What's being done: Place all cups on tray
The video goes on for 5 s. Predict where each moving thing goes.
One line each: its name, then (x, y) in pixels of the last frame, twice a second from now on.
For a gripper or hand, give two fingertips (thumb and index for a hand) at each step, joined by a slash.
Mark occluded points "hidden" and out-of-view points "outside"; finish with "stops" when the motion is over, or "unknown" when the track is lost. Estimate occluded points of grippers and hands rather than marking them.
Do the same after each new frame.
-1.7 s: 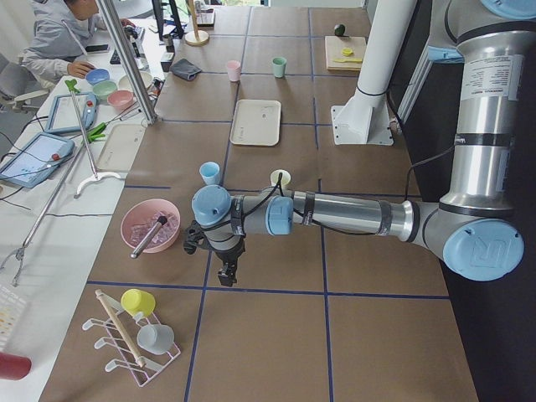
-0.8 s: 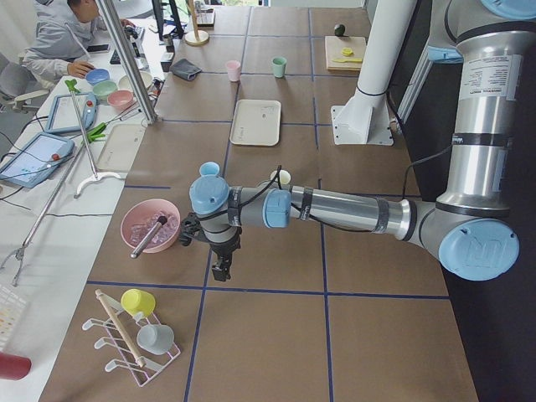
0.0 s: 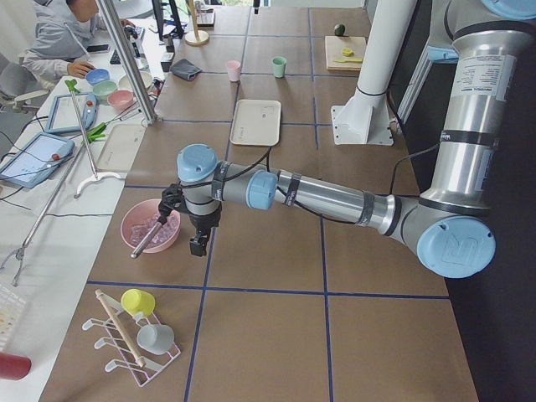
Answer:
green cup: (279, 67) (279, 67) (279, 67) (279, 67) (279, 67) (279, 67) (278, 66) (273, 81) (268, 97) stops
hand on the right: (128, 25)/(136, 27) (128, 25)/(136, 27) (128, 25)/(136, 27) (128, 25)/(136, 27) (128, 25)/(135, 26) (122, 21)/(129, 22) (95, 8)/(99, 4) outside outside outside outside
robot's right gripper: (258, 15)/(257, 9) (267, 39)/(268, 31) (274, 51)/(275, 42) (279, 59)/(279, 50) (280, 62)/(280, 55) (280, 60)/(280, 59) (278, 58)/(278, 58) (268, 78)/(268, 77) (270, 90)/(270, 90) (269, 93)/(271, 90) (257, 72)/(261, 63)

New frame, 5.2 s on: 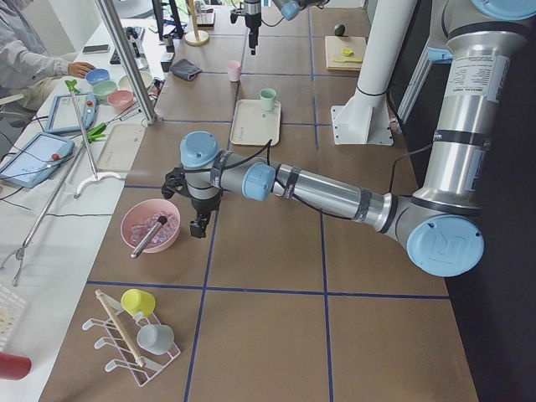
light blue cup: hidden hidden (210, 174) (211, 175) (212, 168) (212, 158) (212, 147) (218, 138) (231, 132) (241, 126) (241, 126)
robot's left gripper: (203, 235)/(215, 211) (202, 194)/(209, 172) (208, 178)/(212, 159) (205, 188)/(207, 170) (210, 190)/(212, 175) (210, 178)/(210, 178) (208, 161)/(208, 160) (225, 130)/(225, 130) (243, 127)/(243, 126) (247, 129)/(245, 122) (244, 135)/(243, 120)
robot's right gripper: (255, 55)/(257, 47) (262, 22)/(259, 14) (272, 10)/(268, 3) (272, 10)/(268, 2) (272, 10)/(268, 2) (272, 10)/(268, 2) (271, 10)/(268, 2) (271, 10)/(267, 2) (271, 10)/(267, 2) (270, 10)/(267, 2) (263, 16)/(261, 8)

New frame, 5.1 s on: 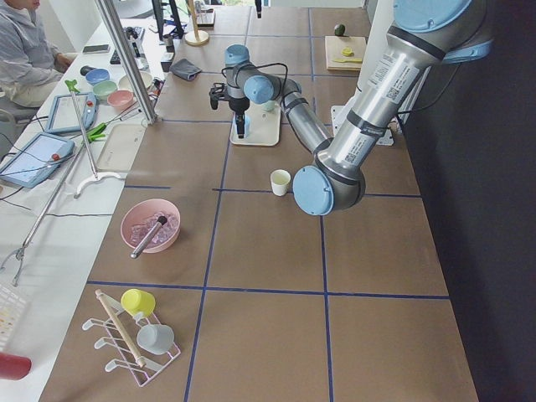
hand on the left: outside (30, 82)/(32, 88) (20, 87)/(21, 92) (7, 92)/(8, 98) outside outside outside (17, 83)/(24, 91) (15, 89)/(23, 97) stops
hand on the right: (64, 63)/(69, 67) (43, 49)/(49, 53) (32, 49)/(38, 53) (21, 51)/(27, 55) (37, 52)/(43, 54) (69, 51)/(76, 51) (49, 58)/(57, 58) (17, 73)/(25, 77) (13, 82)/(20, 86) stops
robot's left gripper: (242, 138)/(241, 122) (233, 152)/(235, 135) stops
robot's right gripper: (261, 18)/(260, 10) (247, 40)/(247, 33) (238, 58)/(239, 51) (235, 63)/(235, 55) (238, 68)/(238, 61) (236, 66)/(236, 65) (234, 66)/(234, 66) (239, 71)/(239, 71) (248, 84)/(249, 84) (250, 91)/(250, 91) (249, 96)/(253, 92)

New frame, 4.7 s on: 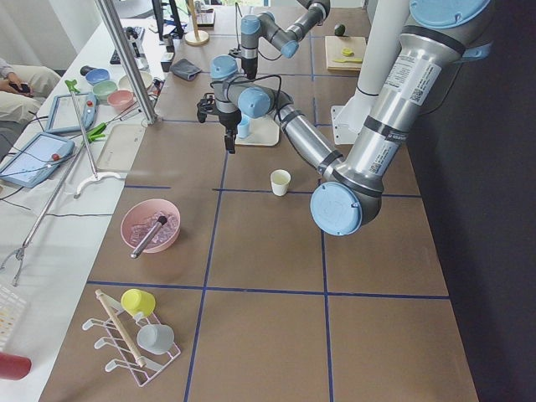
cream cup: (281, 182) (281, 182) (281, 182) (281, 182) (281, 182) (281, 182) (281, 182) (281, 182) (280, 180) (276, 162) (271, 143)
hand on the left: (14, 85)/(21, 92) (13, 89)/(19, 95) (11, 92)/(17, 98) (8, 98)/(13, 103) (5, 101)/(9, 106) (5, 94)/(11, 99) (9, 91)/(15, 96) (12, 88)/(18, 93) (16, 85)/(22, 90) stops
hand on the right: (15, 81)/(22, 87) (12, 83)/(18, 89) (10, 85)/(15, 91) (8, 86)/(13, 92) outside (4, 88)/(10, 93) (10, 86)/(16, 91) (16, 84)/(23, 89) (21, 83)/(28, 87) stops
robot's left gripper: (233, 153)/(235, 135) (233, 153)/(235, 135) (238, 164)/(241, 145) (254, 185)/(256, 166) (268, 190)/(269, 171) (274, 190)/(273, 172) (275, 192)/(275, 174) (281, 195)/(280, 177) (283, 195)/(281, 181) (283, 181)/(283, 180) (276, 152)/(275, 151)
robot's right gripper: (250, 93)/(251, 92) (247, 93)/(251, 88) (236, 68)/(241, 60) (242, 41)/(242, 34) (258, 26)/(255, 19) stops

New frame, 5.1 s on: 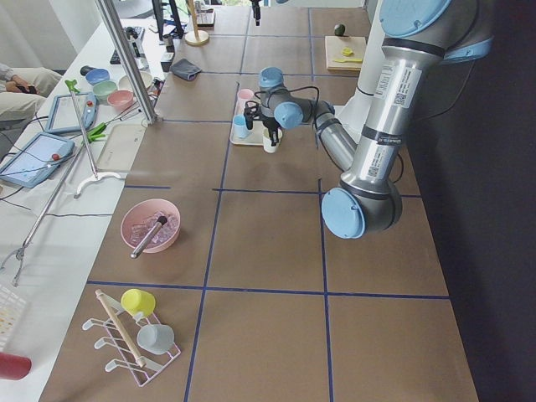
cream cup: (271, 140) (268, 136) (266, 132) stops
hand on the left: (16, 85)/(22, 90) (16, 85)/(22, 90) (16, 85)/(22, 90) (22, 84)/(28, 87) (57, 73)/(63, 68) (78, 67)/(84, 60) (82, 66)/(89, 64) (86, 66)/(94, 68) stops
robot's left gripper: (274, 146)/(274, 145) (269, 130)/(269, 130) (268, 128)/(268, 128) (267, 132)/(263, 121) (254, 144)/(252, 127) (227, 192)/(236, 173) (214, 258)/(226, 233) (227, 290)/(236, 262) stops
robot's right gripper: (259, 25)/(257, 18) (259, 25)/(257, 18) (259, 25)/(257, 18) (259, 25)/(256, 18) (259, 23)/(257, 15) (265, 10)/(263, 3) (269, 6)/outside stops

